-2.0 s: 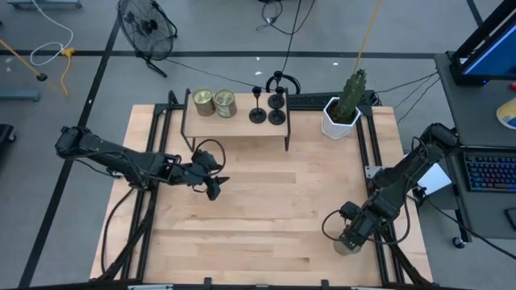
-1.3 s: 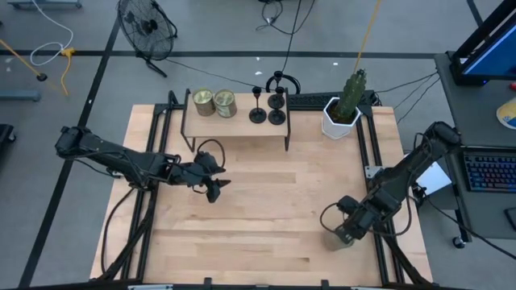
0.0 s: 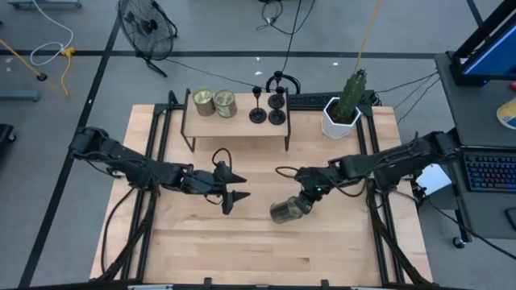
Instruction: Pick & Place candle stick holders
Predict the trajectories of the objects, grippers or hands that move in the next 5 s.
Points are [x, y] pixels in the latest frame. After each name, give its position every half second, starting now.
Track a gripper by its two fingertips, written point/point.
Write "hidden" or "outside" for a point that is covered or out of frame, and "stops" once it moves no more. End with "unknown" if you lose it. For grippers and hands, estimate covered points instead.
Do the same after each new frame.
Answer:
green glass candle jar with gold lid: [286, 211] [272, 205] [262, 203] [256, 204] [255, 201] [255, 202] [255, 202] [254, 203] [247, 201] [237, 183] [225, 156]
robot's left gripper: [247, 181]/[250, 194] [249, 184]/[251, 201] [249, 185]/[250, 205] [248, 189]/[248, 210] [254, 190]/[254, 210] [263, 197]/[262, 217] [262, 196]/[262, 214] [261, 196]/[261, 214] [252, 199]/[254, 216] [239, 182]/[245, 200] [221, 143]/[235, 156]
robot's right gripper: [297, 203]/[297, 203] [283, 195]/[283, 195] [269, 193]/[269, 193] [264, 193]/[264, 193] [263, 193]/[263, 193] [262, 193]/[262, 193] [262, 193]/[262, 193] [261, 194]/[261, 193] [260, 195]/[261, 190] [280, 194]/[282, 188] [298, 198]/[299, 194]

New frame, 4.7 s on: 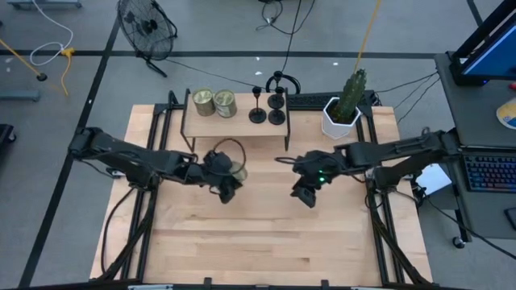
green glass candle jar with gold lid: [233, 172] [220, 146] [210, 124] [209, 124] [209, 123] [209, 121] stops
robot's left gripper: [235, 169]/[243, 185] [213, 132]/[230, 143] [206, 114]/[224, 121] [206, 115]/[224, 120] [205, 118]/[222, 120] [206, 118]/[224, 120] [203, 113]/[222, 115] [207, 113]/[225, 115] [206, 112]/[226, 115] [204, 108]/[225, 111] [205, 103]/[226, 107]
robot's right gripper: [290, 195]/[291, 190] [301, 198]/[301, 194] [307, 191]/[307, 187] [311, 186]/[311, 180] stops

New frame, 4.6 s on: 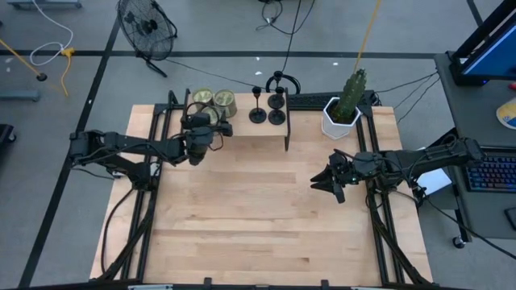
robot's left gripper: [204, 107]/[225, 110] [205, 102]/[226, 106] [199, 95]/[221, 100] [206, 119]/[226, 130] [208, 133]/[224, 141] [212, 133]/[219, 136] [213, 130]/[219, 132] [212, 127]/[218, 129] [212, 129]/[219, 132] [202, 138]/[207, 142] [210, 152]/[210, 153]

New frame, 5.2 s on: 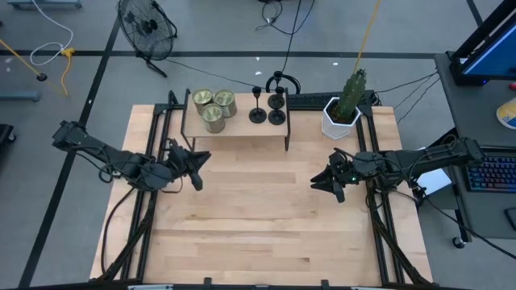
robot's left gripper: [210, 152]/[211, 154] [215, 172]/[215, 175] [203, 167]/[202, 170] [198, 170]/[197, 173] stops
robot's right gripper: [311, 186]/[311, 181] [310, 181]/[310, 176] [316, 184]/[314, 178] [321, 186]/[318, 181] [326, 185]/[323, 179] stops

